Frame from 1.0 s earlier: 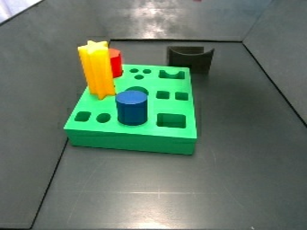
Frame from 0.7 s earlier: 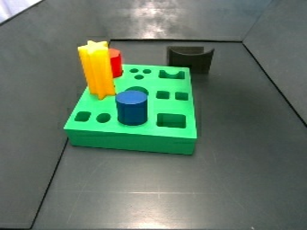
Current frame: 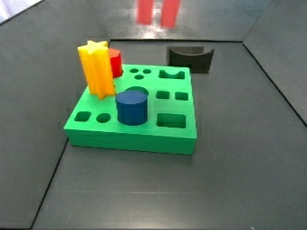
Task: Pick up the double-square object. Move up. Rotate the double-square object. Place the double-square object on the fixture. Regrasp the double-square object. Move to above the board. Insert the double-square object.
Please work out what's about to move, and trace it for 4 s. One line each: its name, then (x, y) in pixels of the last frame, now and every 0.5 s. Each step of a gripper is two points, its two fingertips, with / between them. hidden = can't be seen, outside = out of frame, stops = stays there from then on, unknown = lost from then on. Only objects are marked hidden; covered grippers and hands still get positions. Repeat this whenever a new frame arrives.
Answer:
red double-square object: (158, 4) (151, 7) (164, 15) (178, 31) (183, 39) (185, 48) (180, 56) (178, 57) (173, 63)
gripper: outside outside outside (197, 13)/(173, 9) (204, 30)/(182, 27) (199, 34)/(178, 31) (194, 41)/(173, 39) (192, 41)/(171, 39) (186, 49)/(166, 48)

